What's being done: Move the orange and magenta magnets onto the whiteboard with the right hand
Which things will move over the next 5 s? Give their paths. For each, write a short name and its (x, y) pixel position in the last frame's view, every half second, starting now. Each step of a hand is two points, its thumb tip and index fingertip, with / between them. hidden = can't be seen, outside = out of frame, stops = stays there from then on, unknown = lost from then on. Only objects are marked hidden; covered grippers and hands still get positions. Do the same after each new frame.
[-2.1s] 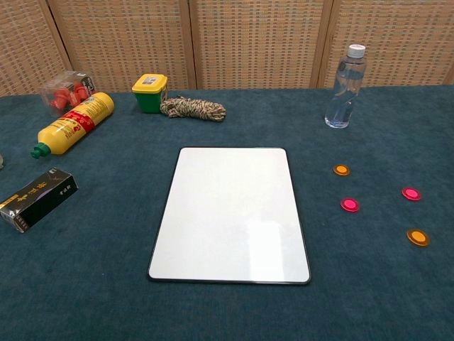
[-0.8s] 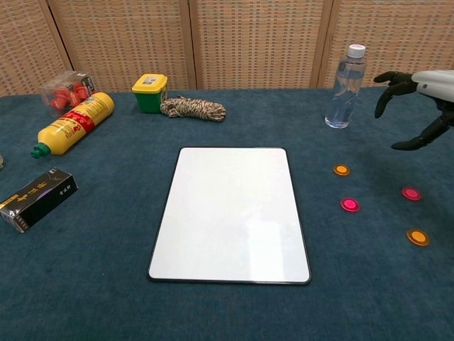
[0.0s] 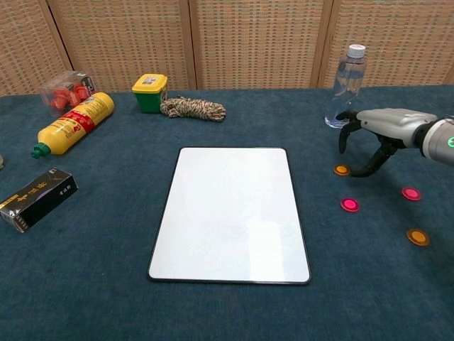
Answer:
orange magnet: (341, 170) (341, 170) (342, 170) (341, 171) (330, 159) (278, 152) (243, 168) (231, 185) stops
right robot hand: (352, 175)/(342, 152) (343, 173)/(336, 157) (341, 180)/(335, 164) (338, 178)/(335, 166) (326, 166)/(324, 154) (275, 160)/(273, 148) (249, 173)/(237, 142) (267, 187)/(241, 135) (357, 193)/(336, 166) (411, 199)/(395, 181) (417, 202)/(403, 185)

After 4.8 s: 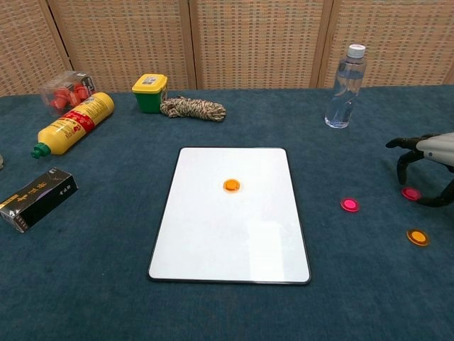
magenta magnet: (411, 193) (411, 193) (404, 193) (319, 166) (276, 176) (272, 185) stops
magenta magnet: (350, 205) (350, 205) (350, 205) (350, 205) (350, 205) (350, 205) (350, 205) (350, 205) (350, 205) (345, 203) (317, 191)
right robot hand: (418, 201)/(403, 183) (416, 203)/(403, 187) (406, 200)/(397, 185) (321, 173)/(314, 160) (277, 183)/(272, 170) (284, 186)/(255, 128) (325, 197)/(307, 164) (353, 209)/(341, 190) (357, 216)/(345, 197) (348, 213)/(342, 196) (319, 201)/(315, 184)

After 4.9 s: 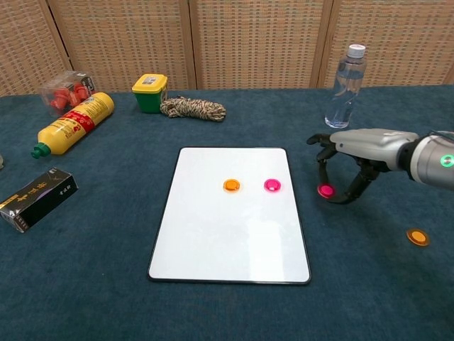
magenta magnet: (326, 190) (278, 193) (270, 207) stops
orange magnet: (418, 237) (418, 237) (418, 237) (418, 237) (418, 237) (418, 237) (418, 237) (418, 237) (419, 239) (414, 234) (330, 197)
right robot hand: (329, 200)/(324, 183) (280, 203)/(277, 186) (277, 219)/(253, 175) (338, 222)/(316, 188) (391, 231)/(368, 201) (425, 244)/(399, 214) (425, 248)/(401, 220) (426, 251)/(402, 223) (423, 250)/(411, 229) (418, 245)/(409, 224) (333, 207)/(326, 189)

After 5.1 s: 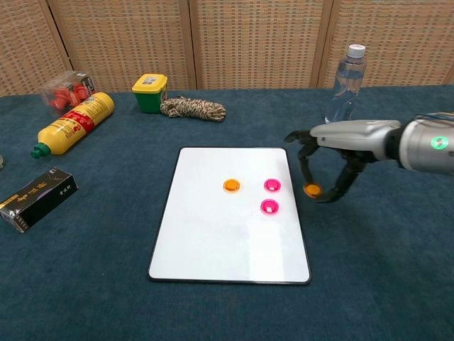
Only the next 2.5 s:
orange magnet: (313, 190) (254, 193) (240, 200) (234, 202) stops
right robot hand: (316, 200)/(309, 182) (255, 202)/(252, 186) (240, 209)/(240, 193) (235, 211)/(234, 195) (232, 205)/(226, 188) (277, 146)/(258, 107)

